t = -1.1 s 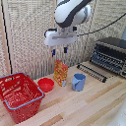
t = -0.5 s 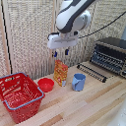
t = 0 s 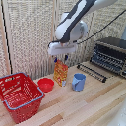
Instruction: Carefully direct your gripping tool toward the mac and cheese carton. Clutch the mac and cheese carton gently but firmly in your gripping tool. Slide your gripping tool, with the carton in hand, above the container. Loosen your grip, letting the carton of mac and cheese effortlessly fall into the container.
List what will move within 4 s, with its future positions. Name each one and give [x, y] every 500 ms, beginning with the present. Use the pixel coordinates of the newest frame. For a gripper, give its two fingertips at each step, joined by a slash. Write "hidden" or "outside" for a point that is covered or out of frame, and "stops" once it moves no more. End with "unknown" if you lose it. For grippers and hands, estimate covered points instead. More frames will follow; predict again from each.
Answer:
yellow mac and cheese carton: [61, 73] [61, 73] [62, 74] [64, 65] [63, 53] [52, 47] [40, 45] [26, 57] [19, 75]
gripper: [67, 60]/[57, 62] [67, 67]/[57, 69] [65, 68]/[59, 69] [65, 61]/[62, 61] [64, 47]/[61, 48] [53, 42]/[49, 42] [41, 36]/[36, 36] [25, 47]/[21, 47] [17, 69]/[12, 69]

